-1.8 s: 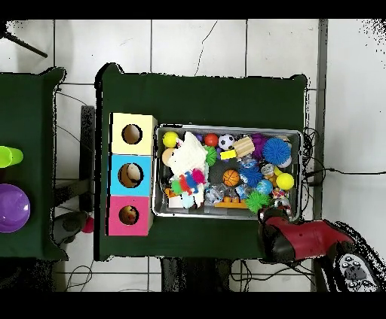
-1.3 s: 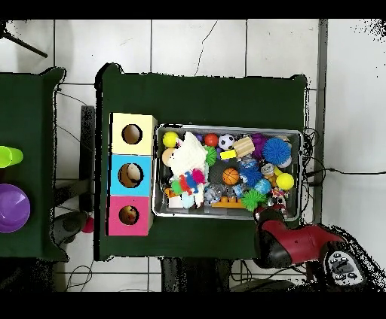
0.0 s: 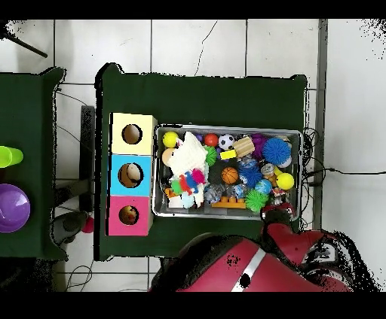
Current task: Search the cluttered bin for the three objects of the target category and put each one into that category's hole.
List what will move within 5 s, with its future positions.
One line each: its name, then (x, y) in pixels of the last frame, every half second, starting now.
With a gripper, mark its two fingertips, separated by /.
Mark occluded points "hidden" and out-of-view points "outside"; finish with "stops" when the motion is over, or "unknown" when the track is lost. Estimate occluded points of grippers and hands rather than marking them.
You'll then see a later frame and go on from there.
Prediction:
green spiky ball: (257, 200) (257, 202) (257, 202) (258, 202) (258, 202) (258, 202) (258, 202) (257, 203) (253, 203) (247, 204) (246, 201)
globe ball: (263, 187) (263, 187) (263, 187) (264, 188) (264, 188) (264, 188) (264, 187) (261, 187) (253, 188) (239, 191) (225, 195)
small basketball: (230, 176) (230, 176) (230, 176) (230, 176) (230, 176) (230, 176) (230, 176) (228, 175) (223, 172) (218, 170) (217, 170)
blue spiky ball: (250, 175) (250, 175) (250, 175) (251, 176) (251, 176) (251, 176) (250, 176) (248, 175) (243, 174) (237, 174) (233, 173)
yellow tennis ball: (285, 181) (285, 181) (285, 182) (286, 183) (286, 183) (286, 183) (286, 182) (285, 182) (282, 186) (281, 190) (282, 191)
multicoloured patterned toy: (279, 197) (280, 197) (280, 198) (280, 199) (280, 199) (280, 198) (280, 198) (277, 196) (266, 193) (253, 192) (241, 190)
orange toy block: (229, 203) (229, 203) (229, 203) (229, 203) (229, 203) (229, 203) (229, 203) (229, 203) (228, 204) (223, 205) (220, 206)
tan toy: (273, 179) (273, 179) (273, 180) (274, 180) (274, 180) (274, 180) (273, 179) (270, 178) (261, 176) (252, 175) (249, 176)
gripper: (273, 197)/(284, 194) (279, 188)/(291, 187) (283, 188)/(294, 186) (281, 193)/(292, 191) (275, 192)/(286, 191) (275, 191)/(285, 191) (278, 190)/(278, 190) (275, 189)/(275, 189) (262, 187)/(262, 187) (247, 189)/(247, 189) (239, 191)/(239, 191)

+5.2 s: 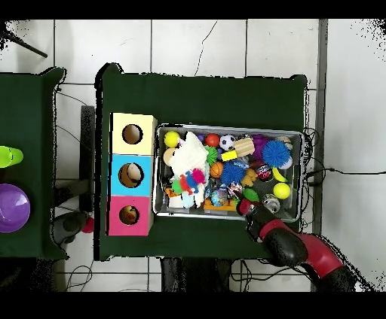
multicoloured patterned toy: (236, 190) (234, 189) (230, 187) (230, 185) (232, 188) (235, 191) stops
gripper: (238, 191)/(238, 191) (233, 189)/(233, 189) (223, 189)/(233, 188) (224, 188)/(234, 186) (238, 184)/(249, 182) (259, 182)/(270, 181) (260, 182)/(272, 181) (250, 189)/(261, 188) (244, 197)/(255, 195) stops

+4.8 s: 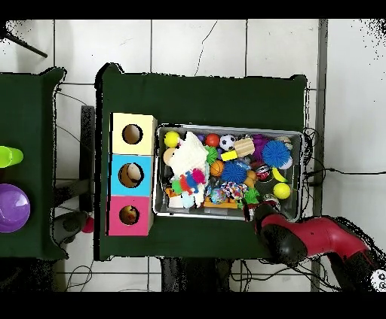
gripper: (247, 198)/(258, 196) (248, 197)/(259, 195) (249, 194)/(260, 191) (249, 191)/(260, 188) (253, 189)/(264, 186) (257, 191)/(268, 188) (254, 194)/(265, 192) (259, 194)/(270, 193) (259, 192)/(270, 192) (260, 189)/(271, 189) (263, 190)/(274, 190)

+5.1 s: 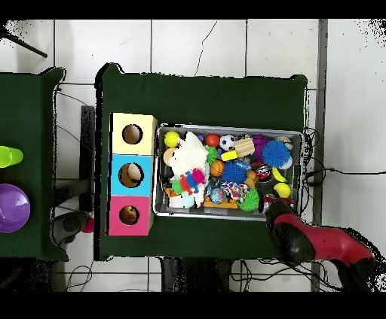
green spiky ball: (249, 200) (248, 199) (247, 197) (247, 198) (247, 198) (247, 195) (250, 192) (255, 190) (261, 188) stops
multicoloured patterned toy: (236, 192) (235, 192) (228, 192) (227, 193) (227, 193) (227, 193) (229, 194) (237, 196) (247, 197) stops
gripper: (263, 190)/(274, 190) (251, 187)/(262, 187) (241, 186)/(251, 186) (240, 190)/(250, 189) (241, 191)/(251, 190) (242, 191)/(251, 189) (251, 187)/(251, 187) (258, 185)/(258, 185) (265, 185)/(276, 184) (262, 182)/(274, 181) (267, 179)/(278, 179)

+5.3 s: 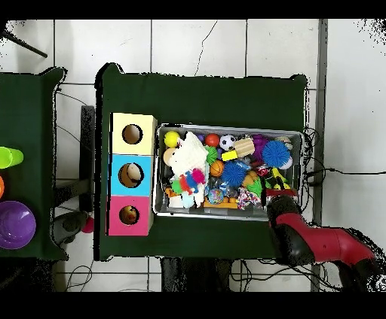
gripper: (267, 177)/(279, 177) (268, 177)/(280, 177) (252, 173)/(264, 173) (230, 161)/(242, 160) (232, 158)/(243, 157) (245, 164)/(256, 164) (248, 180)/(260, 180) (248, 181)/(259, 181) (248, 181)/(259, 181) (246, 178)/(257, 179) (242, 174)/(253, 174)

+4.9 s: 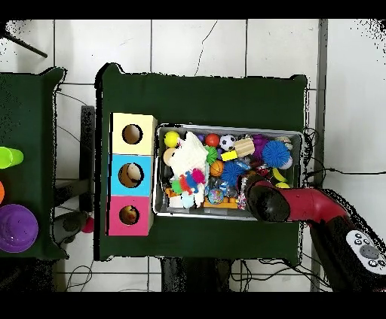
gripper: (242, 174)/(253, 174) (240, 173)/(251, 173) (238, 175)/(249, 175) (239, 173)/(250, 172) (244, 169)/(255, 168) (244, 170)/(255, 169) (246, 177)/(258, 176) (248, 178)/(259, 177) (252, 173)/(263, 173) (251, 171)/(262, 171) (249, 170)/(261, 171)

